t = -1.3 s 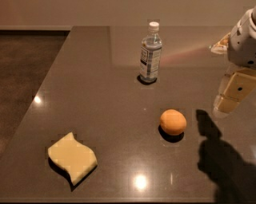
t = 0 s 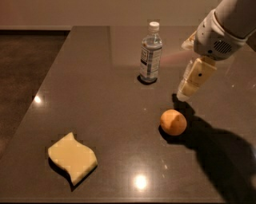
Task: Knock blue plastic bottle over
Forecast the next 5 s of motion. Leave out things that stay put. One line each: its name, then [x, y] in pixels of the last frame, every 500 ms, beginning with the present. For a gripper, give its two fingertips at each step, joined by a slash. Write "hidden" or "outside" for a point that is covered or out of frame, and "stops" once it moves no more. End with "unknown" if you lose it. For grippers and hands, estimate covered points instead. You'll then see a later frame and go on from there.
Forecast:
clear plastic bottle: [150, 55] [150, 55] [150, 55] [150, 55] [150, 55] [150, 55] [150, 52] [151, 49] [155, 48] [149, 56] [141, 65]
robot gripper: [181, 99]/[183, 47] [165, 90]/[173, 43] [154, 81]/[169, 41] [151, 73]/[168, 39] [148, 64]/[167, 36] [146, 57]/[163, 35] [145, 53]/[155, 38] [144, 49]/[150, 38] [146, 51]/[150, 40] [141, 61]/[144, 49] [134, 70]/[138, 57]

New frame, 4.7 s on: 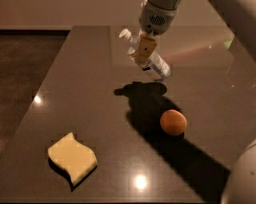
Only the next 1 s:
clear plastic bottle: [148, 58] [139, 67] [133, 75]
robot gripper: [139, 64]/[142, 51] [132, 72]/[136, 59] [127, 80]/[130, 67]

